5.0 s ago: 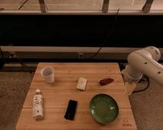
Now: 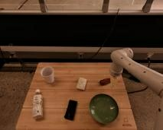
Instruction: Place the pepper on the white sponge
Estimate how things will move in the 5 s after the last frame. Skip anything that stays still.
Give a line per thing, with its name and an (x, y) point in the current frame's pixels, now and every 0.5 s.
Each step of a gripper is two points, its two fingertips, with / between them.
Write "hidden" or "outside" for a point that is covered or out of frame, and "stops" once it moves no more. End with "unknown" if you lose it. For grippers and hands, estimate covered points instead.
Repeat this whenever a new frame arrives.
robot's right gripper: (112, 87)/(109, 74) (111, 87)/(109, 74) (111, 88)/(109, 74) (111, 88)/(109, 74) (111, 88)/(108, 75) (109, 90)/(106, 76) (108, 90)/(105, 77) (107, 88)/(104, 79) (105, 84)/(105, 83) (104, 81)/(104, 81) (103, 81)/(102, 80)

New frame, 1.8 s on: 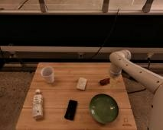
dark red pepper: (106, 82) (106, 82) (106, 82) (105, 81) (105, 81) (104, 81) (103, 81) (102, 80) (101, 80) (100, 80) (99, 80)
robot's right gripper: (111, 88)/(108, 75) (110, 89)/(107, 76) (108, 90)/(105, 77) (107, 89)/(104, 77) (106, 86)/(104, 81) (104, 82)/(104, 81) (103, 81)/(103, 80) (102, 81)/(102, 80) (101, 82)/(100, 79) (103, 85)/(98, 76) (101, 84)/(98, 77)

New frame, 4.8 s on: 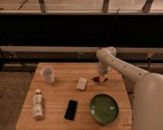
dark red pepper: (100, 80) (99, 80) (98, 80) (98, 80) (98, 80) (98, 80) (98, 80) (97, 80) (94, 80) (91, 80) (86, 79)
robot's right gripper: (102, 85)/(97, 76) (99, 82)/(97, 80) (98, 83)/(97, 80) (101, 86)/(94, 76) (102, 85)/(94, 73) (101, 85)/(94, 73) (101, 85)/(94, 75) (99, 83)/(96, 79) (96, 82)/(96, 81) (91, 80)/(91, 80) (86, 80)/(86, 79)

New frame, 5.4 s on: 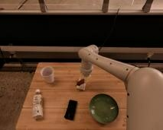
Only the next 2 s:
dark red pepper: (82, 81) (82, 81) (83, 83) (84, 86) (86, 88)
robot's right gripper: (84, 82)/(83, 81) (82, 83)/(81, 82) (86, 86)/(79, 80) (86, 86)/(79, 80) (88, 87)/(78, 78)

